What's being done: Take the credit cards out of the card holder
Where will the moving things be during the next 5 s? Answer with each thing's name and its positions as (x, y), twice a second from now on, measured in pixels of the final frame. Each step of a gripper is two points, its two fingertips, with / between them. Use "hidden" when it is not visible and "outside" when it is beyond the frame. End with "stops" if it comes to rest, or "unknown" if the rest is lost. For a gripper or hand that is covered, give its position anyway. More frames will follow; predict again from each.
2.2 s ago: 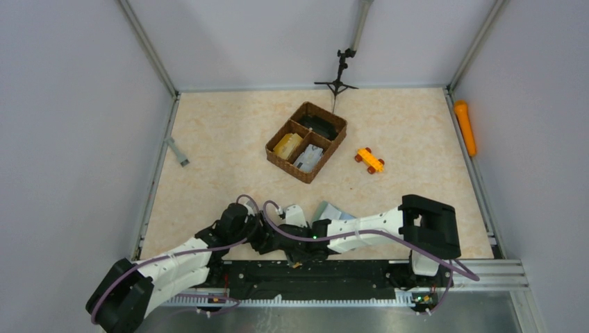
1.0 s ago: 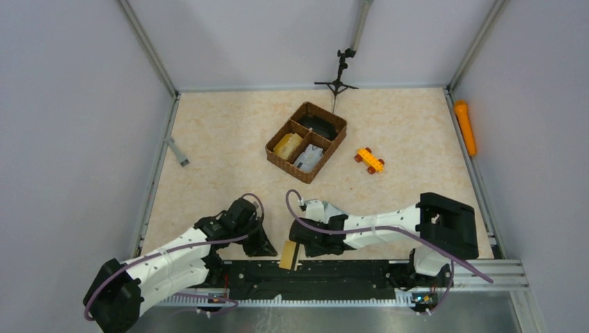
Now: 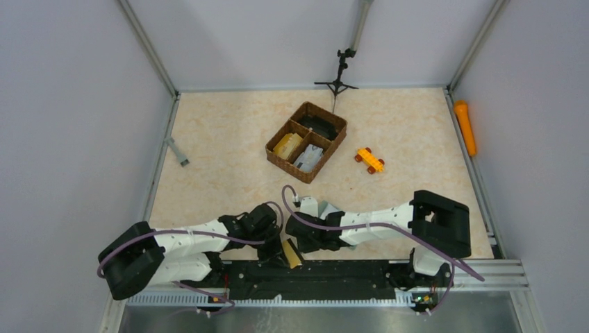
gold credit card with black stripe: (293, 253) (293, 251) (292, 249) (291, 250) (291, 250) hidden hidden hidden (289, 257) (287, 257) (279, 258)
robot's left gripper: (289, 265)/(289, 265) (286, 242)/(286, 242) (267, 222)/(267, 222) (263, 220)/(263, 220) (264, 221)/(264, 221) (264, 222)/(264, 222) (265, 223)/(265, 223) (267, 226)/(267, 226) (270, 237)/(272, 235) (275, 249)/(281, 244) (279, 247)/(286, 241)
robot's right gripper: (300, 246)/(300, 246) (309, 244)/(314, 242) (283, 249)/(306, 240) (285, 253)/(308, 243) (286, 256)/(306, 247) (288, 258)/(304, 250) (289, 258)/(303, 251) (290, 260)/(303, 253) (291, 265)/(303, 258) stops

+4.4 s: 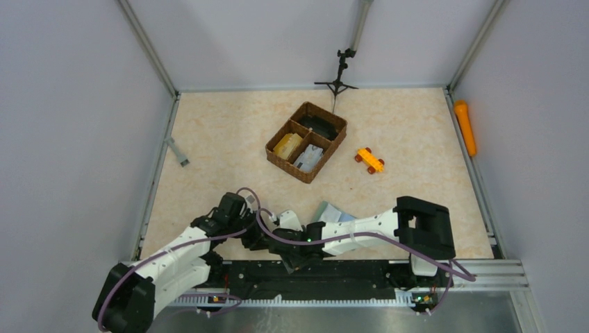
gold credit card with black stripe: (289, 257) (281, 258) (274, 258) (274, 258) (274, 258) (274, 258) (274, 258) (274, 258) (274, 258) (282, 261) (292, 265)
robot's left gripper: (274, 246)/(278, 243) (278, 248)/(284, 242) (279, 247)/(286, 241) (268, 229)/(275, 224) (254, 229)/(260, 225) (250, 240)/(257, 234) (251, 253)/(260, 245) (255, 257)/(268, 249) (258, 259)/(274, 249) (260, 264)/(278, 251) (272, 264)/(288, 253)
robot's right gripper: (291, 266)/(303, 258) (290, 267)/(302, 259) (290, 268)/(302, 260) (294, 265)/(306, 257) (266, 259)/(275, 250) (268, 259)/(273, 254) (299, 245)/(299, 245) (293, 245)/(293, 245) (297, 244)/(297, 244) (290, 245)/(290, 245) (299, 239)/(299, 239)

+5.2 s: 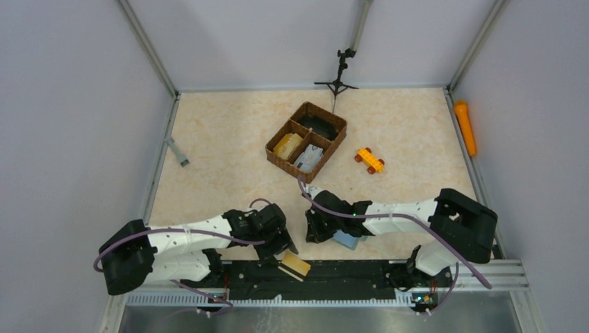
robot's left gripper: (280, 262)/(296, 252) (287, 248)/(304, 239) (282, 264)/(301, 260) (288, 274)/(305, 271) (294, 273)/(309, 270) (298, 265)/(313, 263) (297, 264)/(307, 263) (313, 264)/(313, 264) (310, 271)/(310, 271) stops
robot's right gripper: (307, 239)/(307, 239) (323, 245)/(329, 242) (323, 250)/(333, 244) (323, 244)/(335, 238) (328, 241)/(341, 234) (323, 253)/(331, 250) (320, 252)/(326, 251) (315, 250)/(324, 249) (311, 249)/(320, 249) stops

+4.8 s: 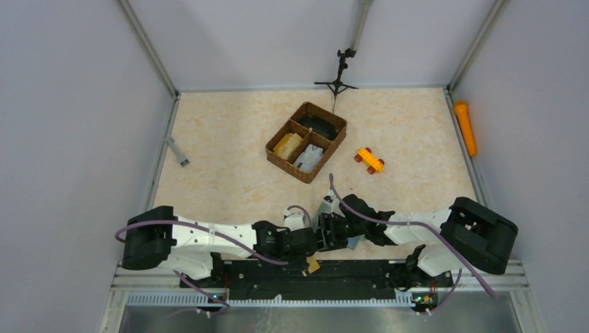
robot's left gripper: (307, 268)/(307, 268) (307, 274)/(307, 274) (311, 276)/(311, 276) (303, 272)/(303, 272) (302, 268)/(302, 268) (304, 267)/(304, 267) (304, 271)/(304, 271) (306, 274)/(306, 274) (306, 275)/(306, 275) (302, 271)/(302, 271) (279, 266)/(279, 266)
robot's right gripper: (309, 250)/(318, 250) (308, 250)/(317, 250) (304, 251)/(311, 251) (304, 250)/(311, 249) (303, 248)/(311, 248) (302, 248)/(309, 247) (299, 247)/(306, 246) (300, 249)/(306, 248) (301, 253)/(305, 252) stops

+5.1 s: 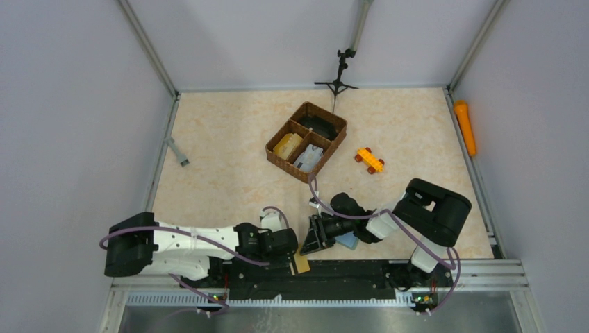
gold credit card with black stripe: (299, 261) (303, 257) (300, 239) (294, 169) (289, 141) (286, 136) (286, 144) stops
robot's left gripper: (287, 264)/(287, 264) (296, 264)/(296, 264) (288, 250)/(288, 250) (270, 218)/(271, 218) (256, 200)/(266, 197) (244, 194)/(263, 188) (264, 190)/(281, 188) (296, 209)/(311, 211) (316, 220)/(330, 222) (331, 227)/(333, 227) (338, 227)/(339, 227)
robot's right gripper: (301, 253)/(305, 252) (302, 253)/(304, 253) (301, 239)/(301, 239) (296, 163)/(296, 163) (293, 138)/(293, 138) (286, 132)/(287, 133) (294, 127)/(309, 137) (344, 183)/(361, 188) (360, 224)/(377, 230) (354, 235)/(361, 238) (352, 235)/(354, 236)

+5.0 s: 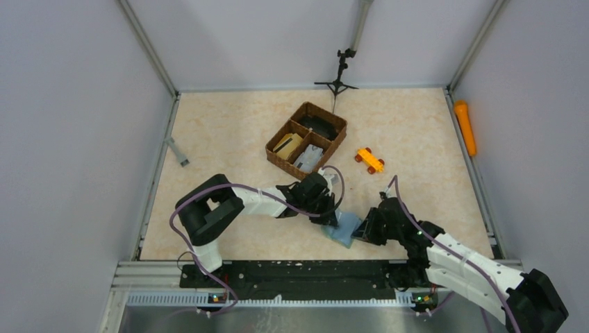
robot's left gripper: (338, 227)/(339, 227) (333, 223)/(341, 224) (323, 230)/(333, 231) (304, 236)/(316, 237) (323, 225)/(326, 226) (337, 219)/(338, 219) (333, 222)/(334, 222) (329, 218)/(330, 218) (243, 165)/(266, 156) (191, 174)/(213, 162) (195, 166)/(217, 158)
robot's right gripper: (352, 235)/(354, 236) (353, 222)/(355, 223) (340, 217)/(351, 220) (322, 210)/(340, 215) (325, 200)/(338, 202) (343, 200)/(343, 200) (347, 214)/(347, 214) (343, 213)/(343, 213) (373, 159)/(397, 164) (407, 161)/(431, 171) (405, 162)/(430, 169)

